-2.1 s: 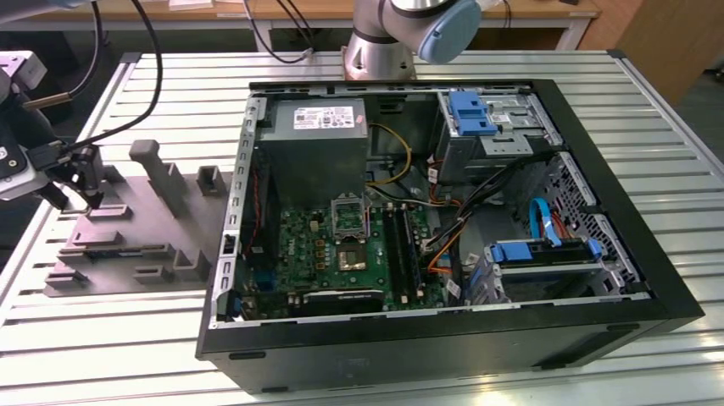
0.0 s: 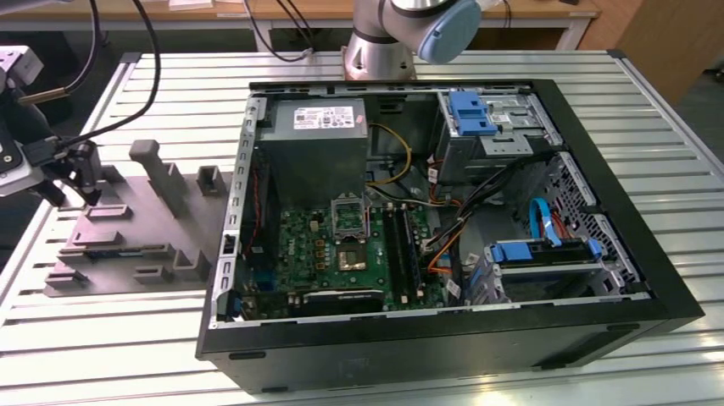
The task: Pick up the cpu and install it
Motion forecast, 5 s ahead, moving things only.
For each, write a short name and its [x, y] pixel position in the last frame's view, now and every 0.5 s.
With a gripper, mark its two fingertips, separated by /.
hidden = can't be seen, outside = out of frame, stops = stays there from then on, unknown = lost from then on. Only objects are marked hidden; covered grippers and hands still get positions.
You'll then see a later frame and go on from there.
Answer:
small square CPU chip: [74, 202] [72, 200] [71, 199] [70, 198] [69, 197] [67, 196] [66, 195] [65, 193] stops
gripper: [98, 211]/[69, 214] [97, 210]/[68, 212] [95, 208]/[66, 211] [94, 207]/[65, 209] [93, 206]/[63, 208] [91, 204]/[62, 206] [90, 203]/[61, 205] [89, 202]/[60, 204] stops

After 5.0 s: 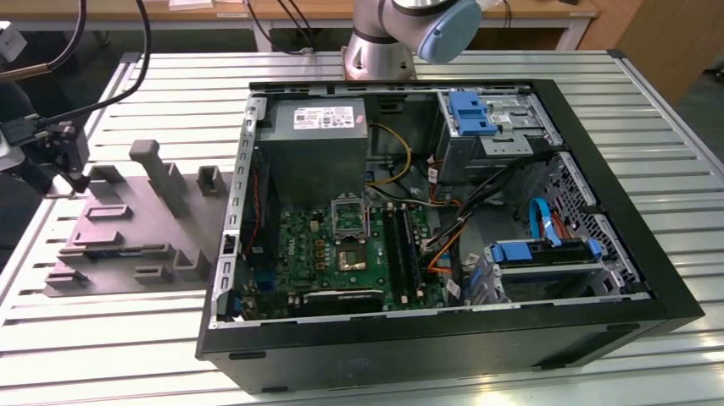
small square CPU chip: [61, 189] [59, 188] [58, 186] [55, 185] [54, 183] [52, 182] [51, 181] [50, 178] [48, 177] stops
gripper: [86, 199]/[56, 201] [85, 198]/[55, 200] [84, 196]/[53, 199] [83, 195]/[52, 197] [81, 194]/[50, 196] [80, 192]/[49, 194] [79, 191]/[48, 193] [77, 189]/[46, 192] [76, 188]/[44, 190] stops

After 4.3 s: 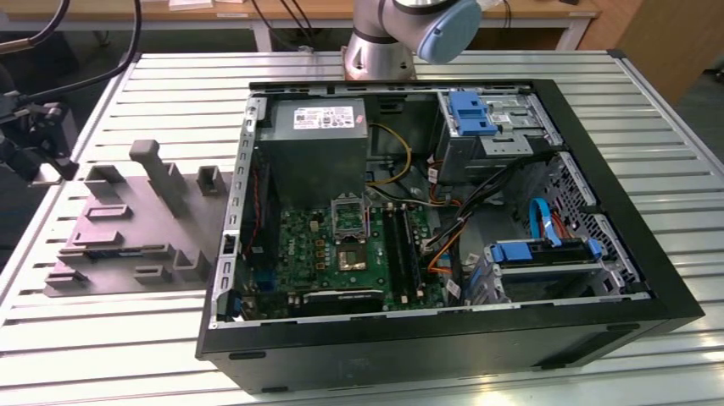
small square CPU chip: [46, 176] [45, 174] [43, 173] [42, 171] [41, 170] [39, 169] [36, 166] [31, 161] [26, 156] [21, 151] [16, 145]
gripper: [74, 187]/[43, 189] [73, 185]/[41, 187] [70, 182]/[38, 185] [69, 181]/[37, 183] [69, 181]/[37, 183] [68, 180]/[36, 182] [65, 177]/[33, 179] [62, 173]/[29, 175] [57, 168]/[24, 170] [52, 163]/[18, 165] [47, 158]/[12, 160]

